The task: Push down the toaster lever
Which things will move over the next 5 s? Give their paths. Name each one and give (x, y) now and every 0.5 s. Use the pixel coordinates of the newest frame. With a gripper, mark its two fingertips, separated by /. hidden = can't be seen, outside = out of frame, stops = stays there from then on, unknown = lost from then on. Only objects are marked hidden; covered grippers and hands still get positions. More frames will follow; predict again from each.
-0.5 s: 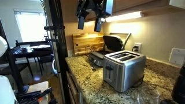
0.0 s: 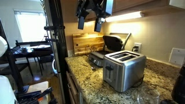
black toaster lever: (109, 68) (109, 68) (109, 68) (109, 68) (109, 68) (109, 68) (109, 68) (109, 69) (109, 69) (109, 73) (109, 77)
gripper: (97, 32)/(82, 30) (104, 36)/(89, 34) (107, 50)/(95, 47) (106, 52)/(96, 49) (107, 53)/(97, 50) (109, 60)/(101, 56) (106, 62)/(103, 60) (106, 65)/(106, 64) (106, 69)/(106, 69) (106, 73)/(106, 73) (107, 76)/(107, 76)

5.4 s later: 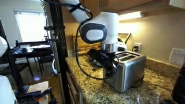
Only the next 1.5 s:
gripper: (108, 74)/(108, 74) (107, 62)/(107, 62) (106, 54)/(100, 52) (100, 53)/(90, 49)

